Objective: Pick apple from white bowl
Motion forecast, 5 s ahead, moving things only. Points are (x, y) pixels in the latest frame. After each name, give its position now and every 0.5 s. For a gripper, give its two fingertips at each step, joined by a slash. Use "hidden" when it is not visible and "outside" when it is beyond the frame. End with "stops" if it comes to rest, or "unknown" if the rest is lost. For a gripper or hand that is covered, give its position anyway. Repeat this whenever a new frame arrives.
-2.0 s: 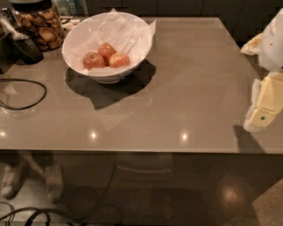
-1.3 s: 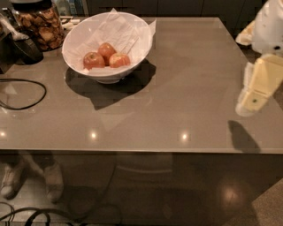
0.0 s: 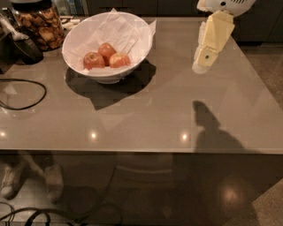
robot gripper: (199, 71)/(201, 48) (175, 55)/(177, 35) (151, 39)/(154, 21) (143, 35)/(145, 18) (131, 36)/(134, 20) (123, 39)/(126, 24) (119, 44)/(122, 28) (117, 47)/(121, 32) (116, 51)/(120, 37) (115, 55)/(119, 41) (114, 59)/(119, 45)

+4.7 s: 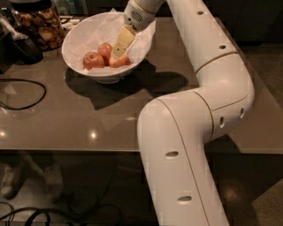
red-yellow apple: (119, 62) (119, 62) (119, 62) (119, 62) (119, 62) (119, 62) (119, 62) (119, 62) (119, 62) (118, 58) (114, 48)
robot gripper: (115, 57)/(119, 43) (114, 60)/(119, 46) (113, 62)/(118, 48) (113, 63)/(118, 50) (111, 65)/(116, 51) (111, 66)/(115, 53) (113, 68)/(117, 54) (115, 69)/(120, 56) (115, 70)/(120, 56) (114, 66)/(119, 53) (110, 56)/(115, 42)

